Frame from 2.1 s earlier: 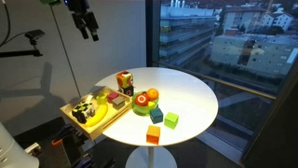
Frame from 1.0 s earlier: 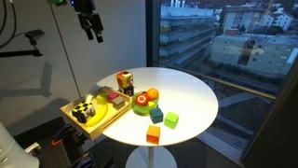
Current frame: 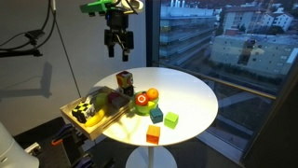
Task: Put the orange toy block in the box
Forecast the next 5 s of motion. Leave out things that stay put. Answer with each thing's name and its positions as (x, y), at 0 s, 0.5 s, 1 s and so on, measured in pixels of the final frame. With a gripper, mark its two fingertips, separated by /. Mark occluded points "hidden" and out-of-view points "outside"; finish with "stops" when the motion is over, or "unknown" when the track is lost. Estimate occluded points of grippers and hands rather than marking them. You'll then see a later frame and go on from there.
gripper: (124, 62)/(112, 58) (139, 68)/(122, 66) (145, 65)/(127, 63) (145, 64)/(127, 63) (150, 72)/(131, 70) (162, 87)/(142, 84) (165, 106)/(145, 102) (167, 124)/(146, 120) (164, 130)/(144, 126) (161, 133)/(145, 129) (160, 131)/(150, 129)

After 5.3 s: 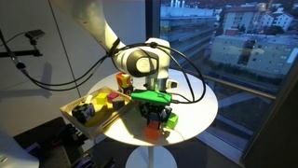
orange toy block: (153, 131) (142, 120) (131, 110) (122, 99) (119, 90) (119, 90) (119, 91) (113, 92) (109, 103) (107, 113) (107, 114)
gripper: (159, 129)/(149, 126) (151, 119)/(141, 117) (139, 109)/(130, 107) (127, 97)/(118, 95) (124, 88)/(116, 86) (125, 88)/(116, 86) (124, 89)/(116, 87) (118, 90)/(109, 89) (116, 91)/(102, 90) (112, 90)/(94, 88) (104, 83)/(85, 80)

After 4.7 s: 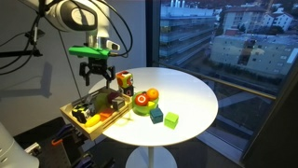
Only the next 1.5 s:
gripper: (107, 89)/(89, 86) (100, 77)/(82, 74) (95, 65)/(80, 60) (93, 55)/(81, 51)

